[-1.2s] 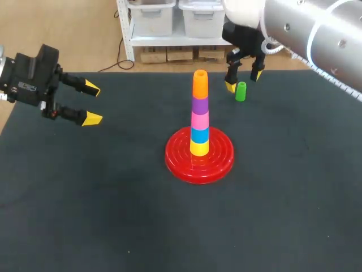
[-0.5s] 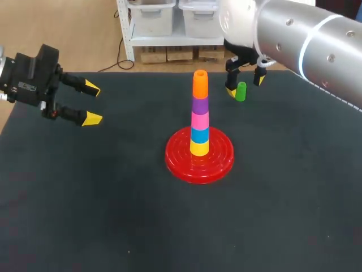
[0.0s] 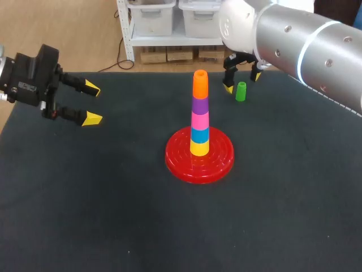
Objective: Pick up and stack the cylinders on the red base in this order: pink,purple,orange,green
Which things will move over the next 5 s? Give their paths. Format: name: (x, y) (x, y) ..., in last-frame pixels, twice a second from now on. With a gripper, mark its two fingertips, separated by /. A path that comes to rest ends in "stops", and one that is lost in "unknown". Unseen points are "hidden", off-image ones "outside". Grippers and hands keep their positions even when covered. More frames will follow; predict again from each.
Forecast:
green cylinder: (241, 92) (241, 92) (241, 92) (243, 87) (239, 64) (213, 37) (200, 40) (200, 56) (201, 61) stops
robot's right gripper: (230, 91)/(253, 80) (232, 89)/(252, 79) (236, 87)/(246, 82) (240, 85)/(246, 81) (235, 57)/(240, 53) (203, 19)/(205, 13) (192, 36)/(193, 30) (195, 54)/(195, 48) (196, 59)/(196, 52) stops

